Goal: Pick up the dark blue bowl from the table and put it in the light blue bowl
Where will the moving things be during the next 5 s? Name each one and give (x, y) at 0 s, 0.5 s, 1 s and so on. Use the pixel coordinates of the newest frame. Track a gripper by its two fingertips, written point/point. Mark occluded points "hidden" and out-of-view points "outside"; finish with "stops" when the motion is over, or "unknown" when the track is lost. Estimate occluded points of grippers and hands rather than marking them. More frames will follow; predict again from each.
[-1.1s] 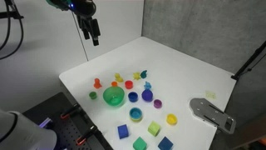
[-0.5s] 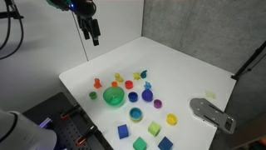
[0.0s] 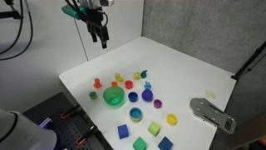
gripper: (104, 48)/(96, 43) (115, 61)/(107, 54) (126, 76)/(119, 68) (135, 88)/(127, 80) (134, 89)/(127, 80) (138, 95)/(131, 87) (141, 104)/(134, 95) (141, 106)/(134, 98) (138, 105)/(134, 101) (137, 101)/(136, 100) (140, 106)/(140, 105)

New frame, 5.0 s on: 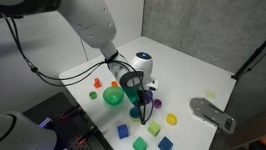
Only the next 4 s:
dark blue bowl: (136, 100) (136, 109) (136, 112) stops
gripper: (140, 106)/(140, 105) (140, 114)/(139, 113) (138, 114)/(138, 113) (137, 114)/(136, 113) (137, 117)/(135, 112) (137, 114)/(132, 102) (134, 102)/(125, 92) (127, 84)/(116, 76) (118, 71)/(107, 63)

